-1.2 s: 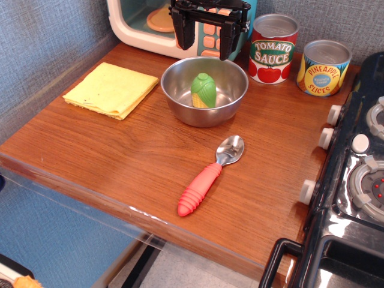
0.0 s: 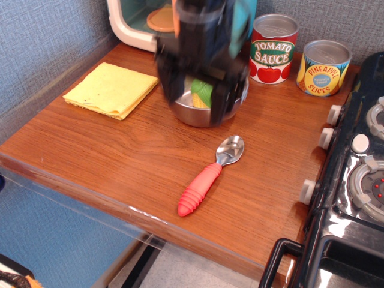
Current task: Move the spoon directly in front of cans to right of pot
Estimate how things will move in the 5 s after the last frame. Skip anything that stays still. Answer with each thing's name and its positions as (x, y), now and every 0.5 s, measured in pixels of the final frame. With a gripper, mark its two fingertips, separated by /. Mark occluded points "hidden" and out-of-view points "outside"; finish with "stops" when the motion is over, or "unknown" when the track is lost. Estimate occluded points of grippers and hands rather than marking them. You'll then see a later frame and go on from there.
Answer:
red-handled spoon: (211, 174) (211, 174) (211, 174) (210, 174) (209, 173) (228, 169) (251, 150) (275, 130) (278, 125) stops
black robot gripper: (172, 102)/(215, 123) (172, 148)/(214, 170) (172, 194)/(212, 217) (178, 188)/(209, 204) (188, 183)/(209, 194) (207, 178)/(229, 189) (234, 159)/(256, 168) (261, 139)/(283, 148) (263, 132)/(287, 140) (260, 121)/(294, 131) (251, 110)/(296, 126)

